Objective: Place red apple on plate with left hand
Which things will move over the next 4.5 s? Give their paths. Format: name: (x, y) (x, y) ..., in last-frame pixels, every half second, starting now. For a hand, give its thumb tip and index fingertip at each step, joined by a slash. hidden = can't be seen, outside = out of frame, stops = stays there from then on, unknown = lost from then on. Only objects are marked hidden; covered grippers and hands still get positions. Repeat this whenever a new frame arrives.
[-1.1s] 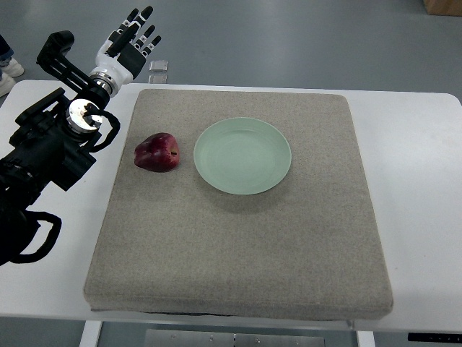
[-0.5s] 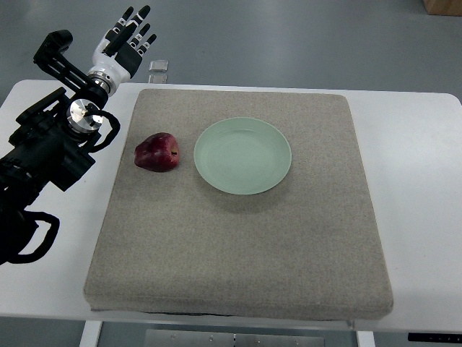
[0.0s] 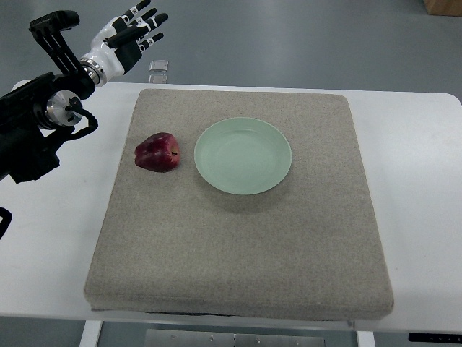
red apple: (157, 153) (157, 153) (157, 153) (157, 153) (157, 153) (157, 153) (157, 153) (155, 152) (160, 141) (203, 118)
black and white robot hand: (166, 16)/(149, 1) (175, 86)/(179, 54) (185, 157)/(209, 107) (170, 164)/(199, 116) (155, 170)/(189, 125) (154, 173)/(188, 130) (154, 173)/(186, 136) (153, 175)/(179, 145) (159, 163)/(184, 133) (202, 142)/(227, 110)

